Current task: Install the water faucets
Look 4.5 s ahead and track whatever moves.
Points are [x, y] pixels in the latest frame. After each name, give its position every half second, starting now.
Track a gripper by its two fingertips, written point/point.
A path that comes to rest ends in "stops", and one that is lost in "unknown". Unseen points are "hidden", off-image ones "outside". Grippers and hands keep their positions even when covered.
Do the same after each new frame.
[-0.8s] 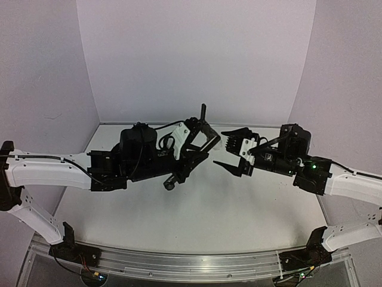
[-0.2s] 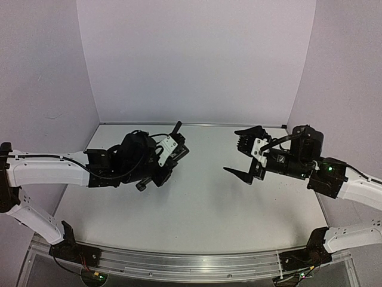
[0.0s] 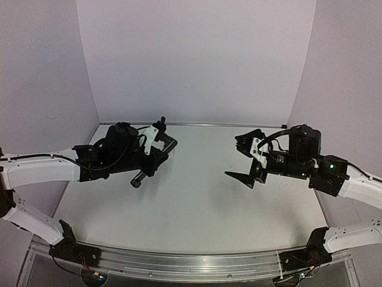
dark metal faucet with white elbow fitting: [158, 155] [161, 153] [161, 155] [160, 159] [158, 162] [159, 164] [160, 167] stops
robot's left gripper: [165, 155]/[168, 157] [166, 145]/[167, 144] [165, 153]/[166, 153] [154, 152]/[156, 153] [158, 164]/[161, 165] [162, 165]/[165, 166] [162, 169]/[166, 173] [164, 167]/[179, 181] [149, 139]/[169, 146] [89, 141]/[107, 132]
robot's right gripper: [225, 181]/[230, 147] [232, 158]/[240, 136] [233, 164]/[243, 144] [235, 156]/[247, 141] [232, 155]/[246, 141] [231, 153]/[245, 140] [231, 153]/[246, 140] [230, 153]/[245, 141] [227, 143]/[239, 133] [266, 120]/[278, 120]

